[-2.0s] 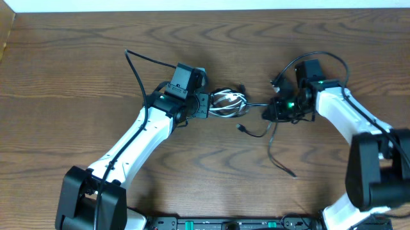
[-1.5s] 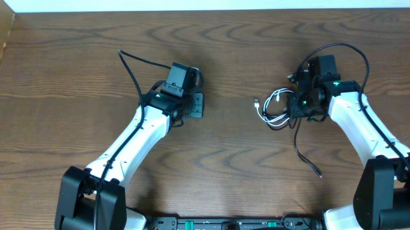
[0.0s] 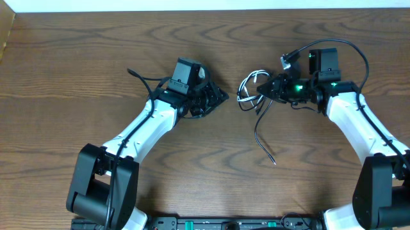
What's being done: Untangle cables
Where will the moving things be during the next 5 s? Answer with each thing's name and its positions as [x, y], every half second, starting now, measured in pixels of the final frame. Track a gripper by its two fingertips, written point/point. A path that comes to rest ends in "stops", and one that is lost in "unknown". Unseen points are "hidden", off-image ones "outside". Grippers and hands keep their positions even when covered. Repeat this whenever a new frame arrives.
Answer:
white cable: [253, 87] [249, 87] [245, 87] [242, 87] [242, 87] [242, 87] [240, 87] [237, 89] [237, 94] [237, 99] [237, 103]
black cable: [258, 112] [255, 112] [252, 112] [250, 112] [250, 112] [250, 112] [250, 112] [249, 112] [250, 114] [252, 116] [251, 122]
robot's left gripper: [220, 103]/[229, 96] [227, 107]/[235, 98] [229, 106]/[236, 96] [233, 108]/[240, 99] [232, 108]/[238, 99] [229, 105]/[236, 95] [232, 100]/[233, 98] [213, 89]/[213, 88] [191, 84]/[192, 84] [196, 110]/[199, 108] [215, 110]/[221, 107]
robot's right gripper: [257, 90]/[257, 90] [251, 89]/[251, 89] [245, 91]/[245, 91] [245, 91]/[245, 91] [244, 91]/[244, 91] [244, 91]/[244, 91] [244, 91]/[244, 91] [254, 96]/[254, 96] [251, 101]/[251, 101] [252, 104]/[252, 104] [250, 130]/[259, 131]

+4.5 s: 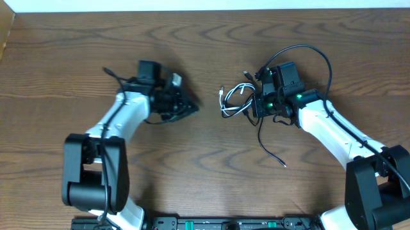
white cable: [237, 99] [237, 103] [236, 108] [236, 112] [234, 109] [232, 105] [230, 95] [232, 87] [233, 81] stops
black cable: [252, 116] [251, 122] [250, 128] [249, 134] [245, 132] [242, 129] [236, 121] [235, 114] [234, 107] stops
robot's left gripper: [196, 110]/[199, 108] [215, 110]/[221, 107] [212, 112]/[219, 110] [218, 117]/[225, 115] [214, 123]/[222, 120] [215, 124]/[224, 123] [204, 97]/[211, 95] [211, 95]/[217, 92] [204, 109]/[211, 104] [220, 108]/[230, 101] [221, 104]/[226, 101]
robot's right gripper: [252, 104]/[252, 104] [250, 130]/[259, 131] [256, 95]/[265, 95] [249, 107]/[250, 107] [242, 106]/[254, 105] [243, 102]/[243, 102] [240, 87]/[240, 87] [242, 77]/[242, 77] [248, 74]/[248, 74] stops

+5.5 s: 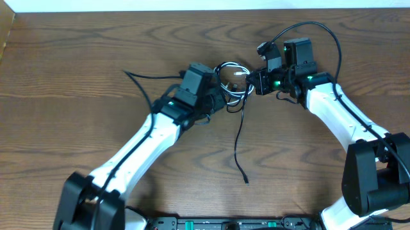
white cable: [234, 82] [233, 86] [228, 89] [225, 93] [227, 93] [225, 93] [224, 96] [220, 98] [206, 93] [205, 87] [206, 84]
black cable: [234, 110] [229, 113] [227, 115] [228, 118] [229, 118] [226, 118] [224, 120] [222, 123] [217, 114] [220, 107] [222, 105]
robot's left gripper: [222, 97]/[223, 97] [196, 103]/[197, 102] [187, 107]/[197, 102] [199, 95]/[211, 93] [211, 94]/[220, 94] [205, 92]/[221, 92] [199, 88]/[215, 89] [206, 89]/[207, 89] [194, 84]/[195, 83] [195, 79]/[195, 78] [196, 80]/[196, 79]
robot's right gripper: [248, 78]/[248, 78] [248, 79]/[248, 79] [246, 79]/[246, 79] [236, 83]/[236, 83] [239, 81]/[239, 81] [235, 83]/[235, 83] [232, 86]/[232, 86] [228, 89]/[231, 85] [228, 88]/[234, 85] [213, 103]/[221, 101] [211, 99]/[220, 98]

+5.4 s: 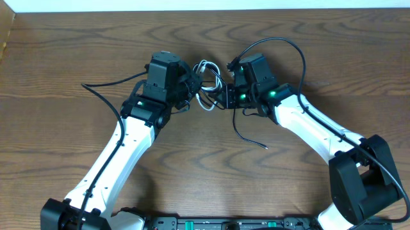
white cable: [208, 82] [220, 86] [222, 91] [220, 90] [214, 92] [210, 93] [211, 94] [210, 96] [207, 96] [215, 91] [235, 95]
black cable: [224, 103] [237, 97] [240, 93] [238, 108] [235, 106] [232, 104] [233, 106] [232, 107] [230, 107] [230, 110] [243, 114]
robot's left gripper: [201, 78]/[201, 77] [210, 82]/[211, 82] [212, 84]/[213, 84] [211, 86]/[212, 86] [201, 89]/[202, 88] [202, 85]/[202, 84] [205, 86]/[206, 85] [205, 86]/[206, 85] [205, 86]/[205, 85] [213, 86]/[214, 86] [229, 91]/[230, 92]
robot's right gripper: [216, 97]/[220, 97] [240, 90]/[240, 90] [239, 88]/[242, 88] [243, 86]/[244, 86] [230, 94]/[230, 94] [219, 97]/[221, 98] [218, 96]/[219, 98] [214, 98]/[217, 101] [215, 100]/[215, 100] [230, 90]/[231, 92] [265, 72]/[272, 81]

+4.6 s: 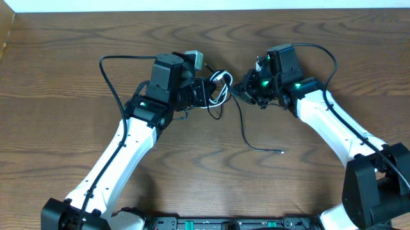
white cable: [218, 89] [240, 96] [249, 107] [249, 109] [248, 110] [245, 109] [245, 109] [243, 103] [240, 97] [238, 91] [232, 84]
black cable: [231, 111] [247, 115] [254, 121] [253, 123] [250, 125] [245, 128] [245, 127] [243, 122] [241, 117] [238, 112] [235, 109]
robot's left gripper: [215, 86]/[216, 86] [232, 95]/[233, 95] [240, 104]/[240, 105] [240, 104]/[241, 105] [240, 103]/[240, 104] [237, 100]/[238, 101] [237, 99]/[237, 100] [235, 85]/[236, 86] [235, 85]/[236, 86] [231, 80]/[232, 81] [218, 71]/[219, 71]
robot's right gripper: [231, 90]/[231, 91] [267, 73]/[276, 83] [263, 80]/[268, 85] [263, 88]/[263, 88] [243, 94]/[243, 94] [237, 95]/[240, 98] [240, 96]/[240, 96] [231, 100]/[232, 101] [233, 92]/[240, 98] [264, 76]/[271, 87] [244, 91]/[249, 100]

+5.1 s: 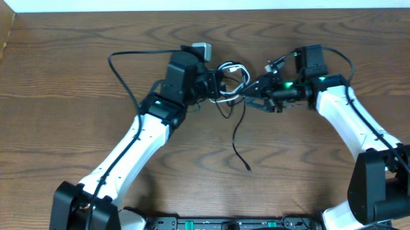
white cable: [231, 82] [234, 79] [231, 78] [227, 78] [224, 81] [221, 85] [220, 92] [222, 95] [221, 91] [219, 91] [213, 90]
black cable: [234, 109] [238, 107] [236, 106] [231, 105] [229, 106] [227, 109] [228, 116] [233, 116] [229, 116] [226, 117] [222, 118]
robot's left gripper: [223, 74]/[224, 74] [228, 73]/[229, 73] [228, 73]/[229, 73] [227, 73]/[228, 73] [226, 72]/[227, 72] [215, 76]/[216, 76] [203, 75]/[204, 75] [201, 87]/[202, 87] [206, 82]/[207, 82] [206, 82]/[207, 82] [214, 81]/[215, 82]
robot's right gripper: [239, 93]/[244, 101] [233, 96]/[237, 102] [228, 95]/[232, 101] [223, 95]/[226, 100] [219, 92]/[222, 97] [227, 113]/[227, 113] [241, 126]/[241, 126] [254, 113]/[254, 113] [227, 111]/[227, 111] [234, 111]/[234, 111] [252, 101]/[267, 101]

